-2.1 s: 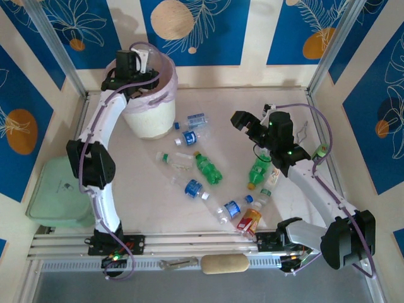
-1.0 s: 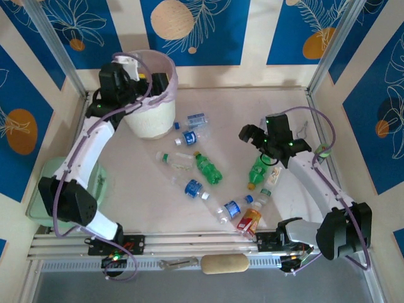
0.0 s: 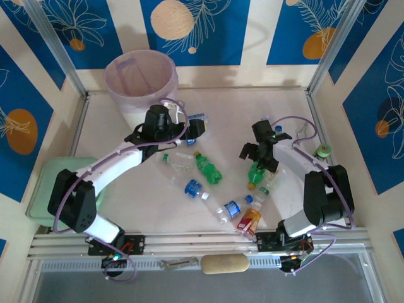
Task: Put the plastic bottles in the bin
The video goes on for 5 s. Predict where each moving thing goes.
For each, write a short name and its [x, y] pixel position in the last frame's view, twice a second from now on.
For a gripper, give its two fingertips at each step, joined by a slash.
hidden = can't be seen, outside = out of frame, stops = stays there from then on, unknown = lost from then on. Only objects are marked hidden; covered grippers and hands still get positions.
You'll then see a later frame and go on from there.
green soda bottle with yellow cap: [258, 170] [253, 168] [246, 161] [236, 144] [225, 130] [218, 131] [217, 129] [216, 128] [187, 80] [152, 57] [144, 68]
clear bottle with white label and green neck band: [270, 186] [275, 192] stops
robot's left gripper: [188, 126]/[205, 125] [186, 126]/[203, 125] [186, 126]/[203, 126] [192, 129]/[208, 130] [211, 142]/[226, 145] [215, 139]/[227, 141] [218, 139]/[227, 140] [216, 137]/[225, 138] [193, 93]/[203, 96] [147, 58]/[161, 60] [136, 73]/[149, 74]
robot's right gripper: [247, 158]/[268, 167] [244, 159]/[262, 166] [245, 158]/[257, 162] [239, 133]/[249, 138] [224, 120]/[233, 123] [215, 120]/[224, 123] [214, 119]/[226, 123] [228, 107]/[241, 115] [234, 109]/[246, 118] [234, 114]/[246, 123] [234, 116]/[246, 126]

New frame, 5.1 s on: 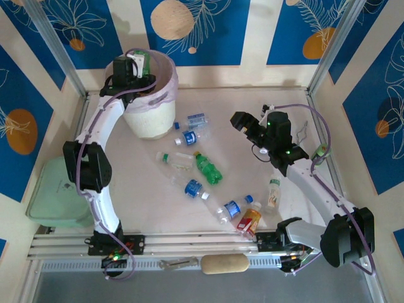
clear bottle with white label and green neck band: [273, 194] [273, 194] [273, 194] [273, 194] [273, 194] [272, 194] [268, 193] [264, 166] [239, 136] [220, 123] [215, 124]
clear bottle with blue cap and blue label: [233, 209] [233, 209] [233, 209] [233, 209] [233, 209] [232, 208] [229, 204] stops
robot's left gripper: [138, 78]/[151, 79] [134, 79]/[155, 81] [134, 72]/[156, 72] [170, 101]/[188, 103] [192, 128]/[207, 128] [193, 130]/[209, 130] [193, 130]/[209, 130] [191, 130]/[208, 129] [198, 129]/[213, 130] [207, 138]/[220, 139] [211, 138]/[219, 140]
robot's right gripper: [234, 117]/[246, 126] [234, 118]/[247, 128] [241, 133]/[258, 143] [260, 160]/[282, 169] [264, 181]/[285, 193] [262, 184]/[281, 196] [264, 184]/[276, 192] [263, 160]/[275, 167] [233, 124]/[243, 129] [212, 113]/[221, 118] [210, 114]/[219, 119]

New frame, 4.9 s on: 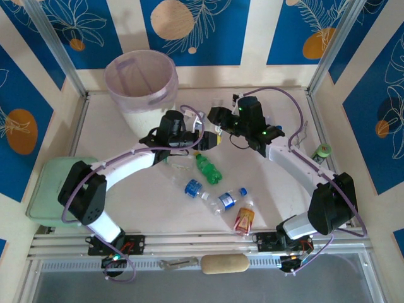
clear bottle with white label and green neck band: [215, 124] [214, 123] [206, 109] [172, 58] [156, 61] [143, 64] hidden hidden hidden hidden hidden
robot's left gripper: [211, 138]/[220, 140] [212, 136]/[220, 138] [206, 131]/[215, 133] [162, 61]/[174, 63] [138, 69]/[150, 69] [137, 80]/[152, 80] [135, 81]/[154, 80] [146, 80]/[166, 80] [184, 123]/[201, 124] [185, 126]/[202, 127] [185, 128]/[202, 129]
robot's right gripper: [210, 114]/[219, 119] [208, 111]/[224, 120] [232, 102]/[245, 113] [237, 120]/[251, 132] [237, 123]/[250, 135] [235, 124]/[249, 136] [234, 127]/[248, 139] [230, 158]/[251, 168] [235, 194]/[260, 200] [236, 213]/[257, 218] [232, 214]/[251, 219]

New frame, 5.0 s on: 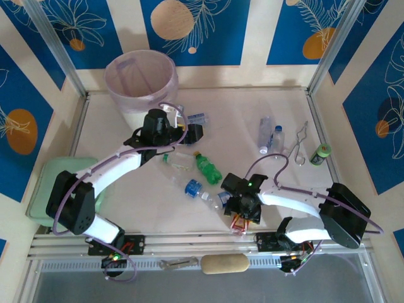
bottle with red and orange label: [242, 218] [240, 215] [238, 161] [223, 126] [208, 117] [202, 120] [202, 119] [201, 109] [166, 73] [147, 65] [148, 80]
robot's left gripper: [185, 128]/[202, 129] [185, 128]/[202, 129] [182, 128]/[198, 129] [192, 133]/[205, 132] [198, 133]/[209, 132] [203, 130]/[210, 131] [204, 130]/[210, 130] [202, 125]/[209, 126] [164, 66]/[175, 69] [138, 72]/[151, 73] [137, 81]/[154, 82]
robot's right gripper: [232, 214]/[251, 219] [235, 211]/[247, 214] [232, 159]/[243, 164] [217, 122]/[226, 126] [201, 114]/[210, 118] [196, 118]/[204, 122] [193, 115]/[207, 122] [218, 103]/[232, 113] [229, 116]/[242, 127] [230, 119]/[243, 130] [227, 121]/[241, 132]

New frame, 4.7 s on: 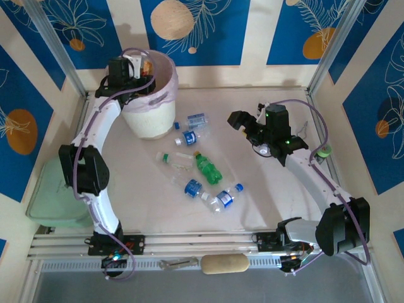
bottle with red and orange label: [146, 72] [150, 85] hidden [150, 88] stops
clear bottle with blue cap and blue label: [225, 198] [225, 198] [225, 198] [225, 198] [225, 198] [224, 198] [223, 181] [222, 154] [218, 133] [209, 134] [207, 134]
robot's left gripper: [139, 80]/[151, 81] [136, 81]/[156, 82] [139, 77]/[159, 77] [176, 117]/[193, 118] [178, 127]/[195, 127] [178, 127]/[195, 127] [177, 128]/[194, 128] [185, 133]/[199, 137] [200, 147]/[211, 153] [205, 146]/[214, 150] [207, 146]/[214, 149]
robot's right gripper: [230, 119]/[243, 130] [224, 124]/[238, 135] [221, 154]/[239, 164] [226, 188]/[246, 199] [219, 190]/[238, 200] [220, 190]/[234, 196] [224, 187]/[236, 192] [230, 147]/[241, 153] [217, 125]/[227, 129] [206, 126]/[216, 129] [205, 125]/[216, 129]

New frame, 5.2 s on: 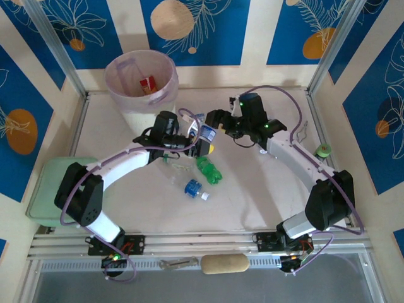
bottle with red and orange label: [150, 88] hidden [150, 88] hidden hidden hidden [145, 88] [137, 92] [145, 98] hidden hidden
clear bottle with blue cap and blue label: [207, 134] [189, 95] [149, 58] [143, 65] hidden hidden [155, 95] [146, 103] [148, 105] hidden hidden
green soda bottle with yellow cap: [208, 168] [208, 168] [208, 168] [208, 168] [208, 168] [208, 168] [208, 168] [207, 166] [208, 166] [209, 165] [216, 146]
white bin with pink liner: [143, 95] [143, 95] [143, 95] [143, 95] [143, 95] [144, 95] [140, 97] [135, 101] [140, 107] stops
robot's left gripper: [206, 146]/[213, 149] [189, 112]/[199, 117] [139, 58]/[153, 61] [138, 81]/[151, 82] [135, 82]/[155, 84] [137, 80]/[157, 81] [149, 98]/[167, 100] [143, 104]/[163, 104] [145, 97]/[165, 98] [138, 83]/[160, 86] [152, 97]/[171, 100]
robot's right gripper: [207, 121]/[221, 127] [231, 118]/[243, 127] [230, 125]/[242, 135] [231, 125]/[243, 135] [228, 127]/[241, 136] [222, 135]/[236, 142] [197, 159]/[213, 156] [193, 167]/[207, 158] [200, 169]/[213, 159] [203, 168]/[213, 160] [209, 145]/[220, 143]

